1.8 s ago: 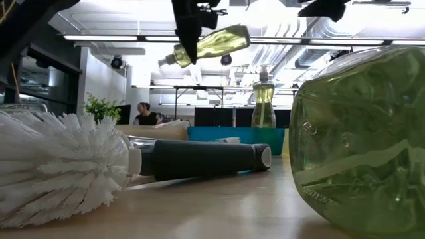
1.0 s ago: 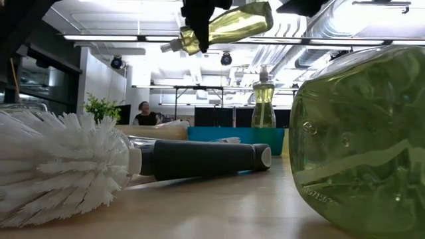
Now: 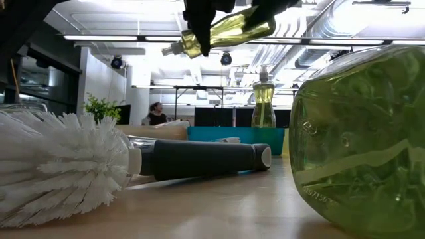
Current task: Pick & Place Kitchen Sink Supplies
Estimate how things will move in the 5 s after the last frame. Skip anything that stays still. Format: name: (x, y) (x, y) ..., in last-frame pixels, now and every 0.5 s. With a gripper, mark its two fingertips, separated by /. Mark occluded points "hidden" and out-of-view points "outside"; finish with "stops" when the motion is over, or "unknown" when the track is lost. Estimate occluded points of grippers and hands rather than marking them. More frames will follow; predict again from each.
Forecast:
yellow-green soap pump bottle: (226, 31) (228, 30) (232, 31) (239, 39) hidden hidden hidden hidden hidden hidden hidden
robot's left gripper: (206, 56)/(207, 53) (208, 55)/(210, 52) (213, 54)/(214, 51) (213, 54)/(220, 52) (192, 26)/(203, 26) outside outside outside outside outside outside
robot's right gripper: (247, 29)/(241, 33) (250, 27)/(246, 32) (253, 26)/(249, 31) (259, 34)/(256, 38) (258, 21)/(258, 24) outside outside outside outside outside outside

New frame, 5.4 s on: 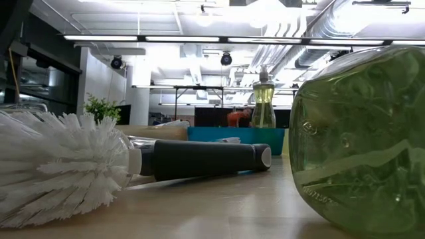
yellow-green soap pump bottle: hidden hidden hidden (232, 12) (233, 46) (228, 69) (231, 88) (235, 107) (241, 111) (249, 112) (252, 113)
robot's left gripper: outside outside outside outside (245, 31)/(249, 24) (239, 55)/(241, 50) (245, 81)/(247, 77) (250, 88)/(252, 83) (252, 94)/(254, 89) (260, 96)/(264, 92) (261, 99)/(265, 95)
robot's right gripper: outside outside outside outside outside/(258, 5) (244, 17)/(254, 29) (258, 6)/(269, 17) (262, 10)/(274, 19) (262, 11)/(275, 21) stops

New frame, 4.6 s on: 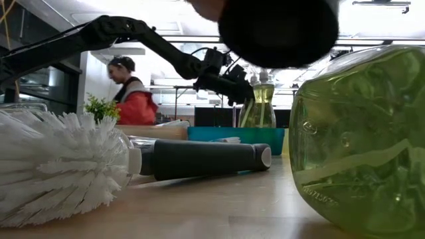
robot's left gripper: (261, 98)/(264, 94) (261, 100)/(266, 95) (263, 102)/(268, 98) (262, 103)/(269, 97) (264, 100)/(270, 92) (266, 90)/(272, 83) (267, 78)/(271, 70) (262, 50)/(266, 40) (243, 19)/(247, 3) (228, 42)/(246, 23) (220, 77)/(249, 64)
robot's right gripper: (263, 13)/(276, 23) (263, 13)/(276, 23) (263, 14)/(277, 24) (263, 14)/(277, 24) (263, 14)/(276, 24) (263, 14)/(276, 24) (263, 14)/(276, 24) (262, 12)/(274, 23) outside/(284, 8) (286, 4)/(298, 16) (291, 4)/(303, 16)

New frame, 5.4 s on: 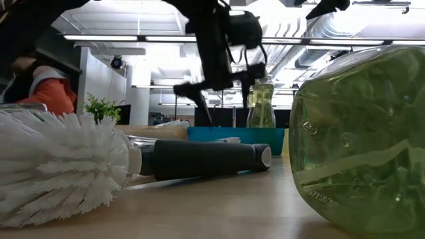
small-headed dish brush: (203, 149) (203, 149) (203, 149) (205, 149) (207, 143) (203, 113) (177, 86) (160, 99) (142, 112) (142, 118) (141, 122)
robot's left gripper: (210, 127)/(244, 120) (199, 157)/(234, 151) (204, 156)/(231, 151) (211, 154)/(224, 152) (209, 152)/(218, 150) (213, 119)/(221, 116) (187, 84)/(190, 84) (166, 97)/(167, 98) (147, 112)/(146, 113) (142, 121)/(141, 121) (145, 121)/(143, 121)
robot's right gripper: (294, 7)/(305, 19) (294, 7)/(305, 19) (294, 7)/(305, 19) (294, 7)/(305, 19) (295, 8)/(306, 20) (295, 8)/(306, 19) outside/(297, 13) (274, 9)/(288, 21) (274, 14)/(290, 25) stops

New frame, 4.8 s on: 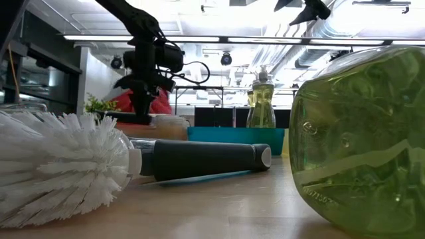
small-headed dish brush: (141, 121) (141, 123) (137, 127) (136, 129) (136, 129) (136, 130) (136, 130) (136, 130) (136, 130) hidden hidden
robot's left gripper: (143, 121)/(142, 121) (146, 122)/(143, 122) (140, 129)/(138, 129) (145, 125)/(139, 126) (151, 101)/(152, 99) (166, 79)/(172, 74) (172, 63)/(186, 50) (166, 53)/(194, 26) (146, 88)/(200, 45) (128, 160)/(185, 147) (113, 181)/(155, 190)
robot's right gripper: (273, 14)/(289, 25) (272, 13)/(287, 24) (271, 11)/(285, 24) (272, 13)/(285, 26) (270, 8)/(280, 22) (279, 2)/(284, 18) outside/(294, 13) outside/(295, 15) stops

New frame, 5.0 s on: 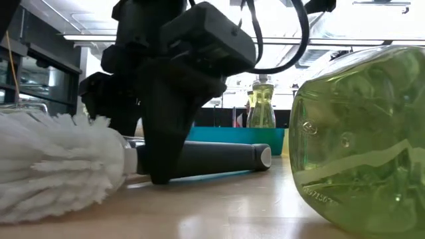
white-bristled bottle brush: (117, 163) (113, 161) (110, 157) (110, 141) (111, 126) (135, 86) (175, 69) (199, 82) (192, 86) (169, 86) (154, 92)
robot's left gripper: (113, 181)/(155, 190) (118, 186)/(142, 194) (117, 189)/(131, 194) (108, 181)/(121, 186) (107, 172)/(120, 175) (141, 115)/(151, 112) (175, 81)/(181, 79) (190, 96)/(193, 96) (183, 95)/(184, 95) (161, 90)/(162, 91) (150, 96)/(149, 97)
robot's right gripper: (291, 1)/(295, 16) (292, 1)/(295, 16) (293, 2)/(296, 17) (293, 3)/(296, 17) (294, 4)/(296, 17) (294, 4)/(297, 18) (295, 4)/(297, 18) (295, 9)/(300, 20) (294, 12)/(302, 21) (288, 13)/(299, 23) (280, 20)/(293, 30)

